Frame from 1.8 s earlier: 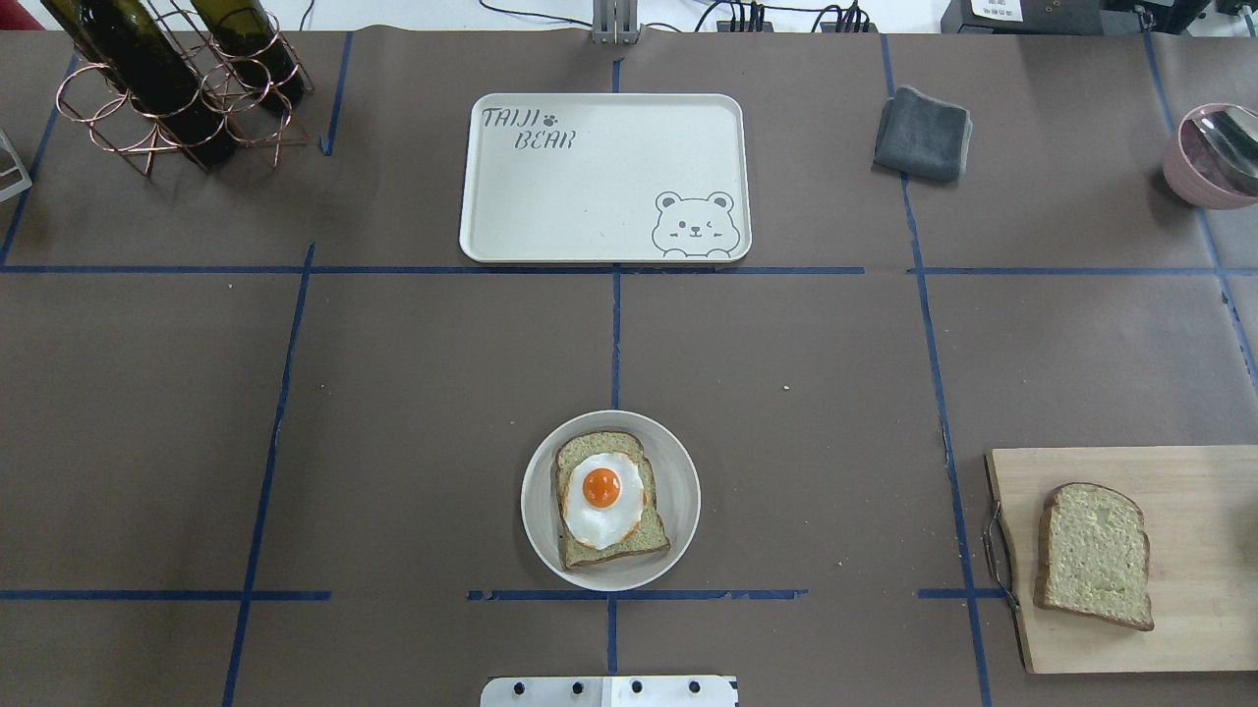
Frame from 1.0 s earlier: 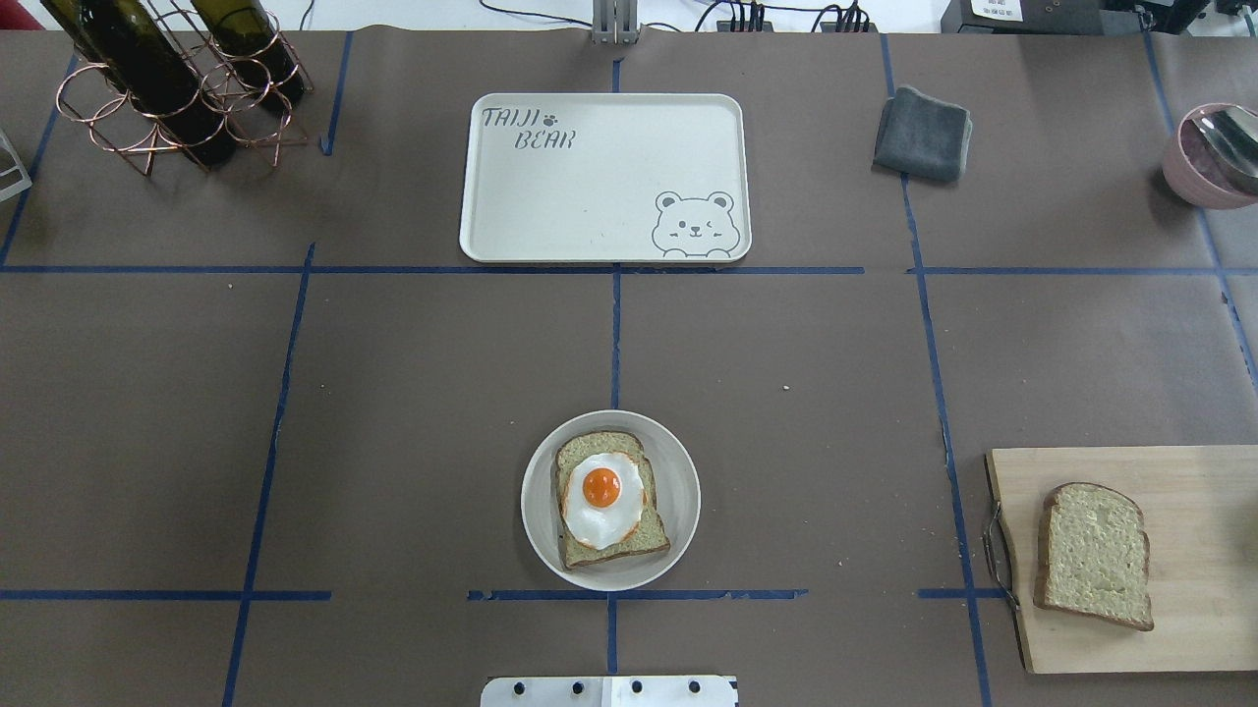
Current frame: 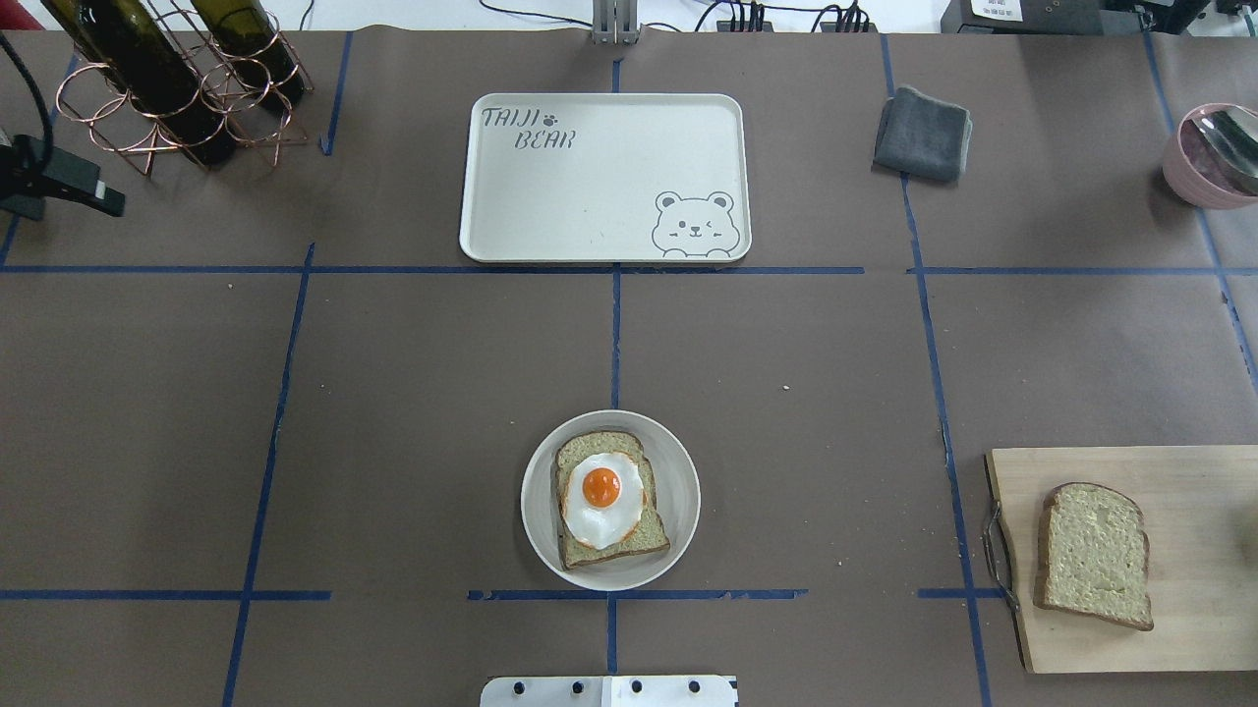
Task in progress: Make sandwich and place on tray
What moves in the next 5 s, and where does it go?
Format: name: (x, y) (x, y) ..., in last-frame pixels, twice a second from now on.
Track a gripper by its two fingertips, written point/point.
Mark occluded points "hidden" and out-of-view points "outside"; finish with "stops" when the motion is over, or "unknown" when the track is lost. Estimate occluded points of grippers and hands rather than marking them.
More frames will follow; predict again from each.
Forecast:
robot's left gripper: (63, 222)/(138, 217) (236, 274)/(309, 257) (298, 293)/(370, 273) (322, 304)/(395, 285) stops
robot's right gripper: outside (1182, 321)/outside (1109, 399)/(1181, 410) (1083, 460)/(1156, 472) (1093, 521)/(1165, 529) (1113, 532)/(1179, 540) (1109, 535)/(1169, 542) (1100, 542)/(1155, 547) (1105, 549)/(1161, 554) (1114, 552)/(1160, 556) (1129, 554)/(1136, 555)

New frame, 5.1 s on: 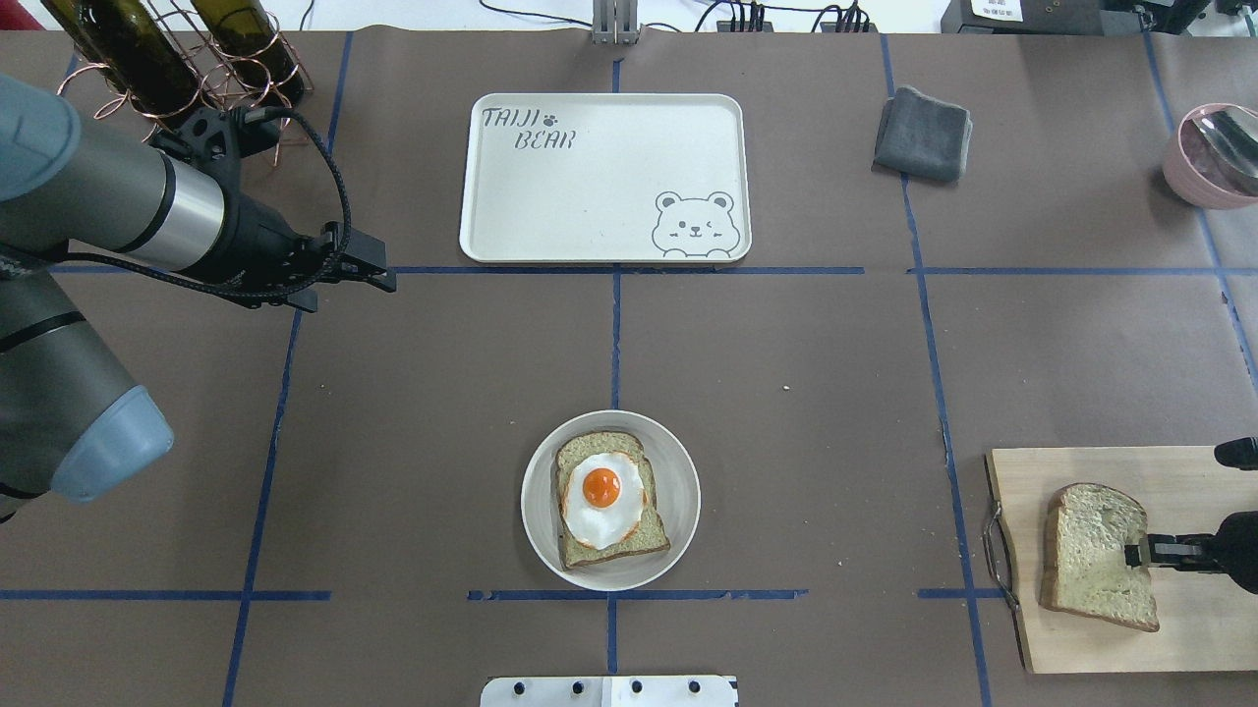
plain bread slice: (1101, 556) (1074, 549) (974, 502) (792, 437) (640, 465) (603, 485) stops
robot's left gripper: (317, 303)/(390, 285) (317, 304)/(389, 286) (317, 305)/(390, 286) (319, 306)/(391, 287) (318, 307)/(391, 288) (317, 308)/(389, 289) (322, 312)/(394, 294) (383, 373)/(454, 357) (459, 457)/(518, 443) (493, 490)/(537, 481) (513, 513)/(543, 507)
robot's right gripper: (1128, 554)/(1135, 554) (1114, 548)/(1121, 549) (1045, 507)/(1049, 508) (839, 434)/(843, 435) (664, 464)/(669, 465) (648, 480)/(653, 481) (645, 473)/(659, 474) (644, 428)/(710, 441) (706, 378)/(783, 399) (734, 366)/(814, 385) (735, 366)/(815, 385)

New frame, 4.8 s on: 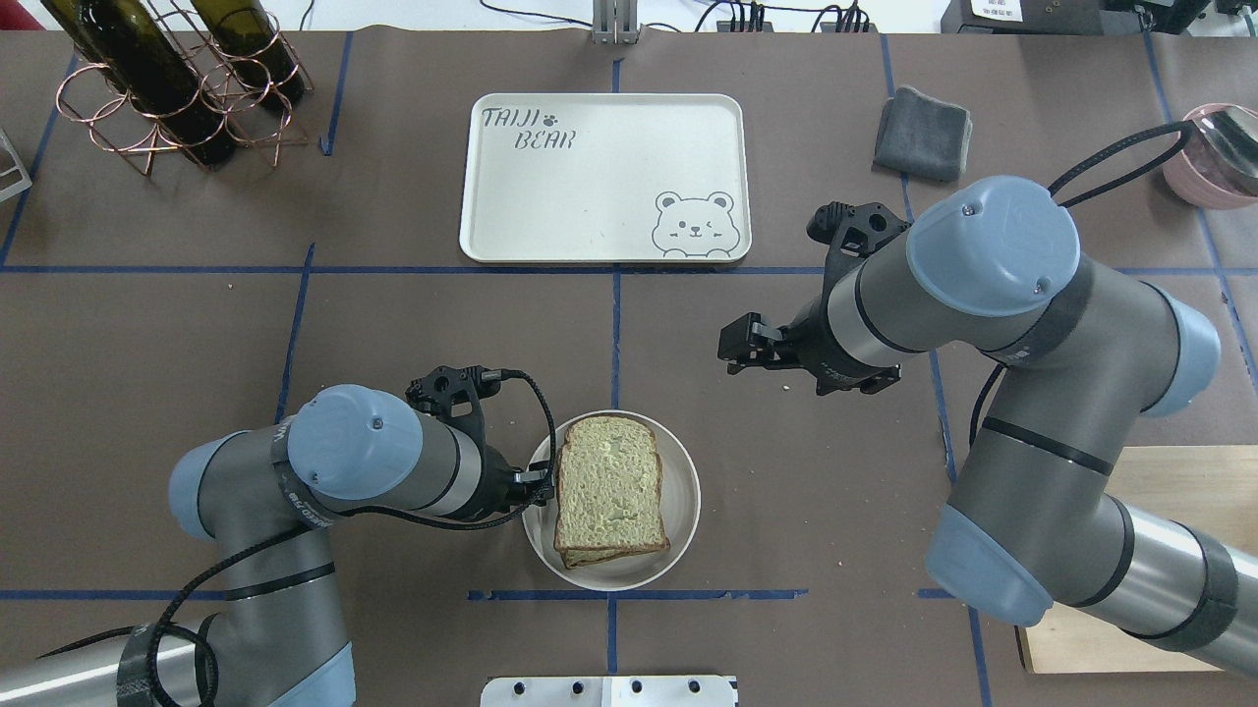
plain bread slice: (609, 485) (611, 487) (614, 453) (617, 415) (615, 355) (606, 260) (596, 165) (599, 152) stops
round white plate: (609, 499) (613, 501) (615, 469) (616, 434) (615, 374) (608, 277) (602, 181) (603, 167) stops
brown-crusted bread slice: (609, 501) (611, 503) (614, 470) (617, 433) (616, 373) (608, 280) (600, 187) (602, 173) stops
robot's left gripper: (509, 507)/(542, 500) (522, 521)/(543, 517) (537, 514)/(541, 514) (529, 465)/(532, 464) (530, 404)/(533, 403) (556, 333)/(558, 330) (556, 242)/(558, 239) (559, 219)/(560, 216) (565, 224)/(567, 220) (547, 240)/(559, 220) (480, 280)/(527, 229)
robot's right gripper: (735, 366)/(816, 385) (735, 365)/(816, 384) (742, 366)/(823, 385) (800, 367)/(888, 372) (882, 360)/(974, 354) (986, 333)/(1077, 316) (1067, 299)/(1156, 282) (1064, 297)/(1151, 283) (1069, 291)/(1157, 277) (1073, 287)/(1161, 274) (1085, 274)/(1175, 263)

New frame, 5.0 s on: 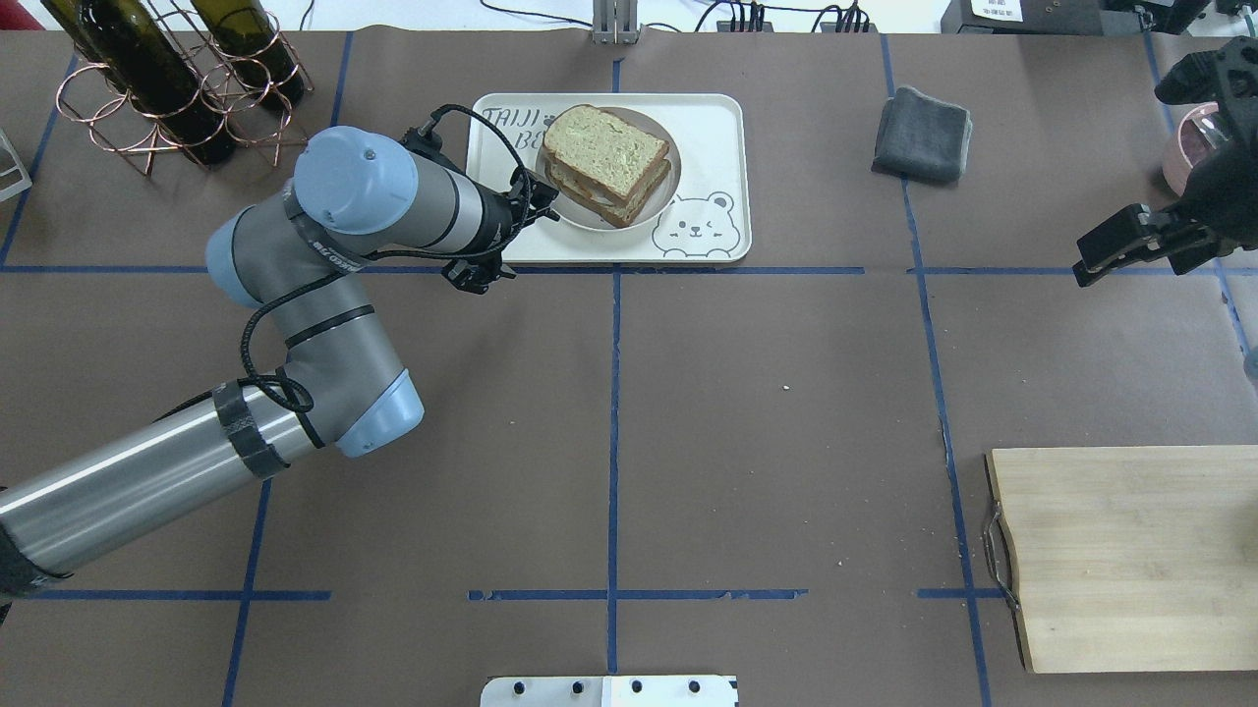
robot's left gripper: (484, 279)/(530, 228) (382, 289)/(450, 254) (222, 250)/(302, 245) outside/(59, 217) outside outside stops
robot's right gripper: (1085, 274)/(1174, 263) (1113, 254)/(1205, 246) (1200, 220)/outside outside outside outside outside outside outside stops

